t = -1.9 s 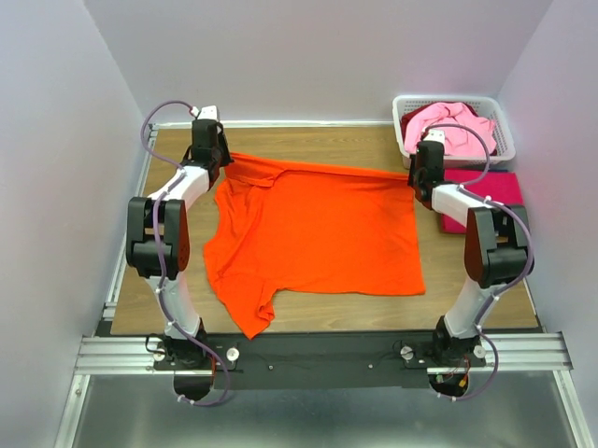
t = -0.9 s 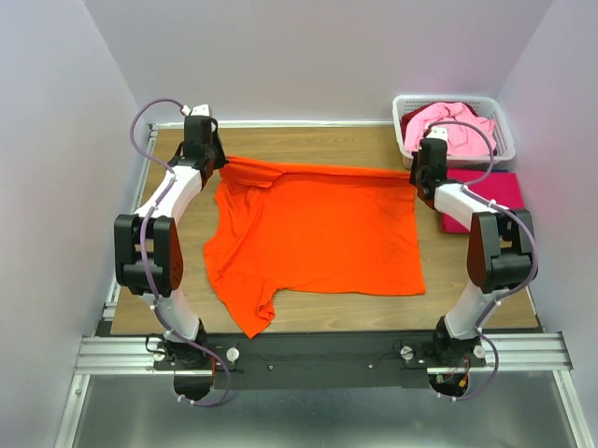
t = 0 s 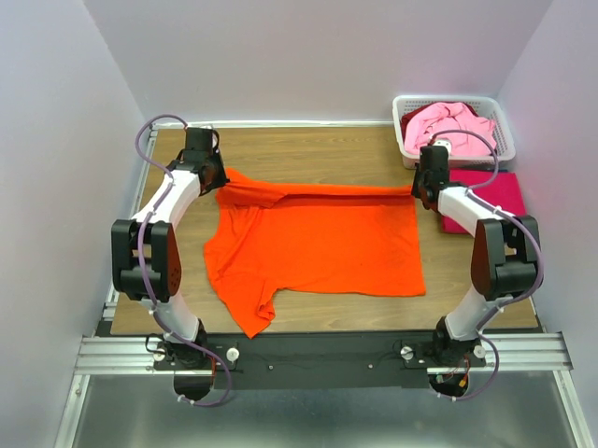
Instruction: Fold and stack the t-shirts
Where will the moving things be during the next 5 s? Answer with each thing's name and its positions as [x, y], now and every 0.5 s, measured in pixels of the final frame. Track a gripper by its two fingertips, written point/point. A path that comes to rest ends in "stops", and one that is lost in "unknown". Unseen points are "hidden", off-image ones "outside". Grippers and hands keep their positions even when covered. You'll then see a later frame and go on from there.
robot's left gripper: [221, 183]/[221, 183] [221, 198]/[221, 198] [221, 202]/[221, 202] [220, 200]/[220, 200] [219, 184]/[219, 184] [219, 157]/[219, 157] [218, 161]/[218, 161] [215, 184]/[215, 184] [214, 192]/[214, 192] [215, 189]/[215, 189] [223, 165]/[223, 165]
robot's right gripper: [423, 189]/[423, 189] [423, 197]/[423, 197] [420, 210]/[420, 210] [418, 218]/[418, 218] [417, 209]/[417, 209] [415, 194]/[415, 194] [413, 189]/[413, 189] [412, 206]/[412, 206] [408, 216]/[411, 217] [401, 198]/[417, 202] [309, 195]/[320, 192]

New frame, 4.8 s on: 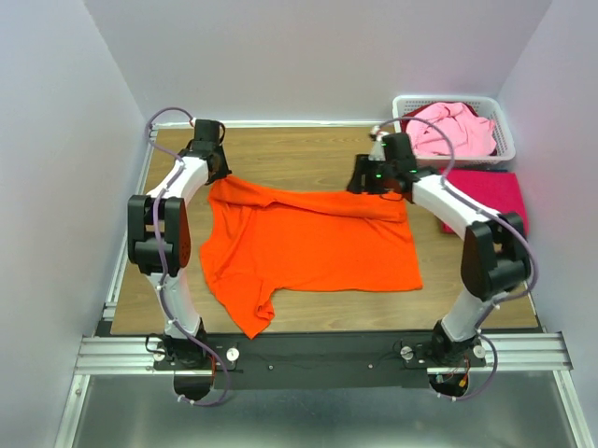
robot's left gripper: [220, 175]/[220, 175] [228, 169]/[228, 169] [225, 168]/[232, 166] [208, 160]/[221, 156] [208, 174]/[221, 171] [210, 182]/[221, 179] [206, 186]/[219, 181] [211, 185]/[223, 180] [218, 189]/[223, 186] [217, 187]/[220, 186] [215, 188]/[215, 188]
robot's right gripper: [348, 189]/[362, 188] [282, 197]/[290, 195] [260, 203]/[267, 201] [257, 200]/[263, 199] [256, 199]/[259, 198] stops

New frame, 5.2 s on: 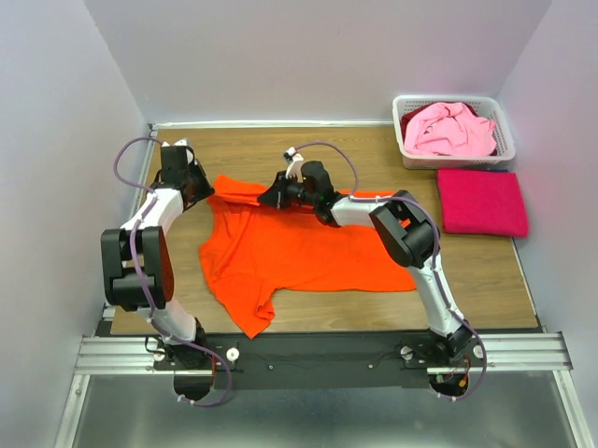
robot's left gripper: [212, 191]/[212, 191] [208, 211]/[208, 211] [212, 229]/[212, 229] [212, 229]/[212, 229] [195, 224]/[206, 216] [210, 192]/[212, 192] [218, 190]/[218, 190] [217, 187]/[217, 187] [209, 180]/[211, 179] [216, 211]/[216, 211] [221, 237]/[221, 237]
robot's right gripper: [258, 201]/[258, 201] [260, 218]/[260, 218] [263, 229]/[263, 229] [274, 225]/[279, 224] [351, 186]/[358, 188] [384, 190]/[388, 191] [393, 196]/[396, 198] [400, 190]/[403, 192] [403, 186]/[409, 189] [387, 197]/[394, 200] [389, 225]/[396, 229]

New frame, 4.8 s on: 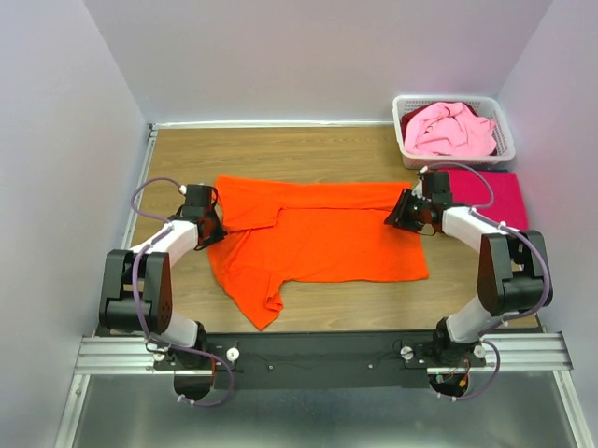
robot's left gripper: [220, 238]/[220, 238] [215, 238]/[215, 238] [203, 244]/[203, 244] [216, 227]/[216, 227] [221, 243]/[221, 243] [219, 243]/[219, 243] [210, 220]/[211, 219] [216, 218]/[227, 213] [223, 223]/[232, 220] [228, 224]/[234, 222] [230, 225]/[230, 225]
robot's right gripper: [386, 222]/[393, 225] [396, 230]/[404, 234] [400, 232]/[408, 236] [404, 203]/[408, 205] [417, 215]/[419, 217] [421, 210]/[425, 213] [393, 199]/[400, 203] [316, 205]/[326, 208] [275, 218]/[284, 220] [268, 224]/[273, 225] [271, 224]/[271, 224]

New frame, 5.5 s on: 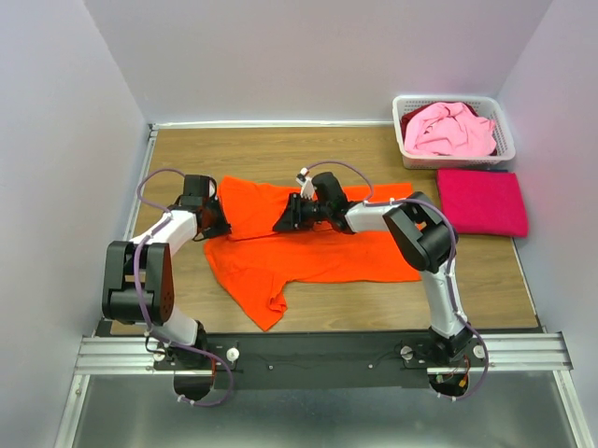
orange t-shirt: [310, 240] [310, 240] [310, 240] [306, 231] [300, 217] [300, 217] [300, 217] [300, 217] [300, 217] [299, 220] [299, 221]
robot's left gripper: [228, 231]/[229, 230] [219, 194]/[229, 190] [234, 193]/[242, 190] [218, 186]/[226, 181] [206, 179]/[218, 172] [206, 234]/[213, 230] [206, 239]/[212, 236] [206, 241]/[211, 238] [203, 241]/[209, 238] [192, 239]/[203, 233] [196, 255]/[210, 246]
robot's right gripper: [273, 230]/[278, 230] [318, 191]/[327, 192] [368, 191]/[378, 193] [361, 179]/[370, 181] [358, 171]/[369, 173] [308, 218]/[317, 216] [252, 267]/[259, 263] [269, 274]/[276, 270] [279, 274]/[286, 270] [283, 276]/[292, 271] [349, 234]/[367, 230]

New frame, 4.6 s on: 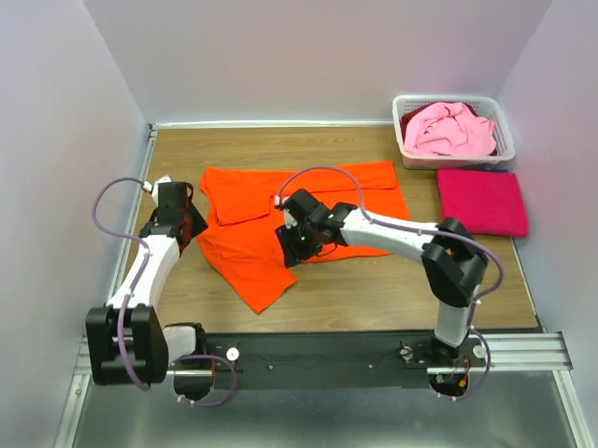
orange t-shirt: [299, 221] [299, 221] [299, 221] [299, 221] [299, 221] [299, 221] [299, 221] [299, 221] [299, 220] [298, 214] [298, 209]
robot's left gripper: [189, 231]/[200, 224] [197, 259]/[210, 250] [208, 268]/[220, 260] [202, 264]/[213, 256] [205, 267]/[214, 262] [210, 262]/[210, 262] [209, 262]/[209, 262] [209, 261]/[209, 261] [208, 261]/[208, 261] [204, 246]/[204, 246] [201, 225]/[201, 225]
robot's right gripper: [288, 265]/[298, 259] [355, 237]/[373, 233] [363, 239]/[382, 236] [364, 241]/[382, 238] [369, 241]/[387, 238] [401, 230]/[420, 233] [417, 243]/[428, 248] [412, 245]/[422, 250] [418, 248]/[418, 248] [418, 240]/[418, 240] [414, 210]/[414, 210]

